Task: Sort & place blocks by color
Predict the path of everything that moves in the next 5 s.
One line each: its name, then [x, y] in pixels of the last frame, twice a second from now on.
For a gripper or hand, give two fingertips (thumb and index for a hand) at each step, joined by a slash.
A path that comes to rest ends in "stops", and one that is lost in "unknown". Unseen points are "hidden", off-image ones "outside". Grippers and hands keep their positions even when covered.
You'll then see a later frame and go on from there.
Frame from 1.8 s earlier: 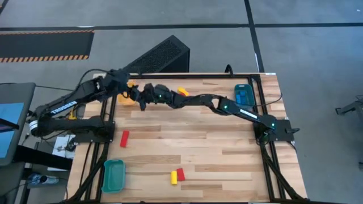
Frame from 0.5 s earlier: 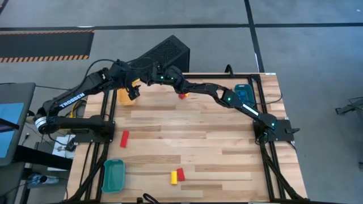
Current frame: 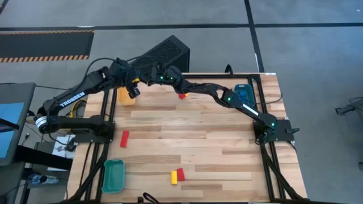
small yellow block: [135, 80] [132, 73] [123, 68] [124, 73] [129, 83] hidden hidden hidden hidden [129, 93] [129, 93]
robot's left gripper: [136, 76]/[139, 81] [131, 71]/[133, 74] [123, 65]/[126, 67] [123, 71]/[126, 74] [132, 84]/[135, 86] [129, 90]/[133, 91] [127, 91]/[132, 93] [133, 88]/[138, 91] [144, 88]/[149, 91] [148, 101]/[153, 104] [147, 106]/[151, 109]
robot's right gripper: [135, 74]/[135, 76] [136, 73]/[136, 75] [134, 73]/[134, 74] [137, 70]/[137, 70] [159, 71]/[160, 71] [180, 84]/[180, 84] [198, 114]/[198, 114] [200, 125]/[200, 125] [190, 106]/[190, 106] [188, 98]/[190, 95] [190, 96]/[189, 91]

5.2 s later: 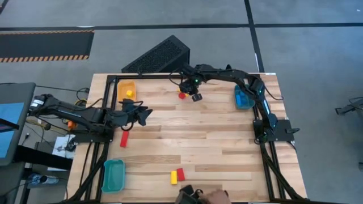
hand on the right: [200, 195]/[220, 190] [201, 194]/[218, 186] [202, 192]/[217, 183] [203, 189]/[216, 180] [206, 190]/[219, 187] outside outside outside outside [204, 200]/[214, 196] [204, 199]/[213, 195]
robot's left gripper: [148, 107]/[152, 110] [154, 108]/[159, 111] [154, 108]/[159, 110] [152, 108]/[158, 111] [152, 107]/[157, 110] [152, 102]/[157, 105] [157, 102]/[162, 105] [157, 103]/[163, 107] [155, 107]/[160, 111] stops
robot's right gripper: [187, 94]/[186, 91] [187, 93]/[187, 93] [187, 93]/[187, 93] [186, 92]/[186, 92] [186, 94]/[186, 94] [188, 85]/[188, 85] [187, 87]/[187, 87] [186, 93]/[186, 93] [192, 96]/[192, 96] [188, 93]/[188, 93] [186, 94]/[186, 94]

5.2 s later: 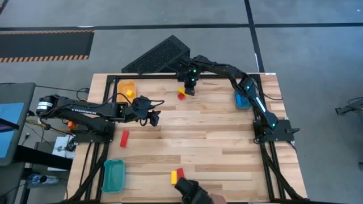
robot's left gripper: [155, 107]/[160, 111] [156, 106]/[161, 110] [158, 100]/[163, 104] [161, 98]/[166, 103] [168, 95]/[172, 99] [183, 91]/[187, 95] [186, 88]/[190, 92] [185, 81]/[190, 85] [179, 87]/[182, 92] [175, 80]/[178, 86] [177, 77]/[178, 83]
robot's right gripper: [185, 93]/[185, 93] [182, 85]/[182, 85] [196, 90]/[196, 90] [198, 93]/[198, 93] [204, 99]/[204, 99] [211, 100]/[211, 100] [213, 105]/[213, 105] [214, 104]/[214, 104] [211, 105]/[212, 104] [209, 93]/[209, 93] [208, 88]/[208, 88]

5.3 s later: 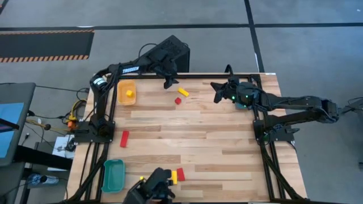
narrow yellow block: [184, 92] [184, 92] [184, 92] [183, 92] [183, 92] [183, 92] [184, 88] [182, 82] [173, 79] [151, 83] [138, 84]
hand on the left: outside outside [155, 198]/[143, 182] [158, 196]/[147, 182] [160, 194]/[152, 181] [161, 194]/[154, 181] [160, 195]/[153, 182] outside outside outside outside
robot's left gripper: [178, 77]/[178, 83] [180, 77]/[180, 82] [179, 84]/[177, 90] [182, 85]/[179, 91] [182, 89]/[179, 94] [181, 91]/[180, 93] [181, 89]/[180, 91] [182, 77]/[182, 79] [172, 79]/[172, 81] [148, 78]/[149, 80] [129, 91]/[131, 91]
robot's right gripper: [210, 84]/[210, 83] [211, 81]/[212, 81] [210, 84]/[210, 84] [208, 89]/[209, 89] [208, 91]/[208, 91] [209, 91]/[209, 91] [209, 90]/[209, 90] [213, 93]/[213, 93] [213, 103]/[213, 102] [211, 109]/[211, 109] [208, 107]/[208, 107]

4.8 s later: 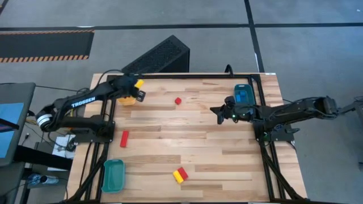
narrow yellow block: [138, 84] hidden hidden hidden [125, 95] stops
wide yellow block: [178, 177] [178, 177] [178, 177] [178, 177] [178, 177] [178, 177] hidden hidden hidden hidden [184, 130]
robot's left gripper: [136, 88]/[138, 89] [125, 91]/[128, 91] [124, 95]/[131, 95] [149, 103]/[153, 107] [154, 124]/[155, 129] [149, 145]/[149, 151] [147, 148]/[148, 158] [148, 149]/[149, 159] [155, 139]/[157, 150] [152, 126]/[156, 136] [168, 116]/[171, 126]
robot's right gripper: [209, 109]/[210, 108] [203, 104]/[203, 104] [199, 99]/[200, 98] [198, 125]/[200, 123] [187, 148]/[190, 145] [176, 173]/[179, 170] [176, 179]/[182, 174] [178, 173]/[181, 170] [166, 148]/[170, 145] [163, 141]/[166, 139] [180, 129]/[182, 128]

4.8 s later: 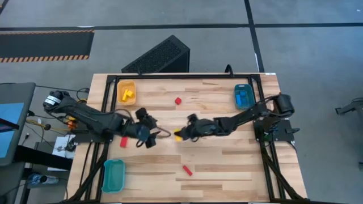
wide yellow block: [178, 135] [192, 123] [198, 117] [199, 112] [200, 105] [202, 100] [193, 99] [187, 99] [186, 101] [185, 102] [186, 98]
robot's left gripper: [157, 121]/[160, 131] [184, 111]/[187, 121] [193, 107]/[197, 120] [194, 101]/[198, 114] [193, 90]/[198, 103] [182, 86]/[185, 95] [181, 89]/[181, 99] [185, 87]/[185, 98] [188, 86]/[189, 100] [189, 90]/[191, 105] [187, 90]/[188, 105]
robot's right gripper: [173, 134]/[175, 133] [188, 120]/[189, 120] [196, 115]/[197, 115] [197, 111]/[197, 111] [198, 103]/[198, 104] [200, 97]/[201, 98] [193, 101]/[193, 102] [185, 95]/[185, 97] [185, 97]/[184, 99] [184, 99]/[183, 101] [187, 93]/[185, 95]

